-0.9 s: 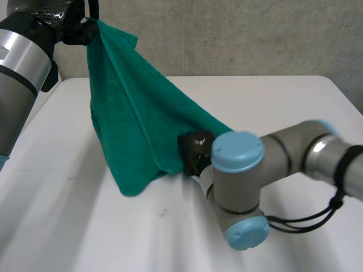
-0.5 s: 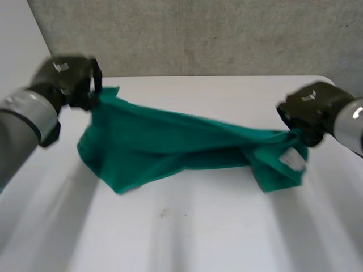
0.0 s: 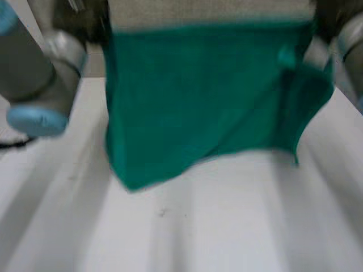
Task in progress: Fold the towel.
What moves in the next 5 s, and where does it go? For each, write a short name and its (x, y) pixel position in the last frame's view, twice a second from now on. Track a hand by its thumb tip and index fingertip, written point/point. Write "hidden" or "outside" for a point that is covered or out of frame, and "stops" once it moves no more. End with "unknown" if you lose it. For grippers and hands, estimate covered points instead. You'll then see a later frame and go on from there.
green towel: (207, 95) (204, 99) (207, 115) (209, 132) (209, 144) (205, 148) (205, 148) (208, 144) (210, 158) (203, 115) (189, 5)
left robot hand: (109, 41)/(109, 31) (108, 120)/(109, 108) (115, 141)/(117, 129) (122, 162)/(125, 150) (120, 181)/(126, 161) (107, 197)/(119, 162) (111, 192)/(119, 163) (105, 169)/(110, 154) (98, 177)/(103, 163) (94, 186)/(99, 172) (67, 27)/(69, 14)
right robot hand: (318, 35)/(314, 24) (293, 102)/(282, 87) (297, 132)/(288, 117) (301, 161)/(294, 146) (313, 174)/(307, 159) (329, 163)/(324, 150) (326, 165)/(322, 152) (326, 168)/(322, 155) (319, 165)/(309, 150) (314, 163)/(299, 145) (336, 16)/(331, 6)

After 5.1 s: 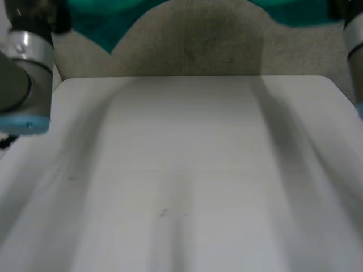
green towel: (190, 1) (192, 131) (196, 162) (193, 150) (196, 148) (196, 148) (237, 154) (214, 155) (203, 157) (207, 159) (197, 161)
left robot hand: (67, 27)/(69, 14) (91, 157)/(95, 143) (80, 190)/(86, 175) (96, 143)/(98, 131) (100, 142)/(103, 99) (99, 167)/(104, 122) (99, 170)/(104, 124) (102, 170)/(107, 122) (129, 153)/(137, 102) (147, 174)/(152, 126) (144, 172)/(151, 123)
right robot hand: (336, 16)/(331, 6) (302, 148)/(293, 134) (306, 174)/(295, 161) (271, 118)/(263, 107) (282, 103)/(280, 58) (298, 164)/(287, 134) (362, 142)/(357, 120) (215, 160)/(205, 145) (214, 145)/(188, 106) (256, 164)/(242, 141) (238, 170)/(222, 143)

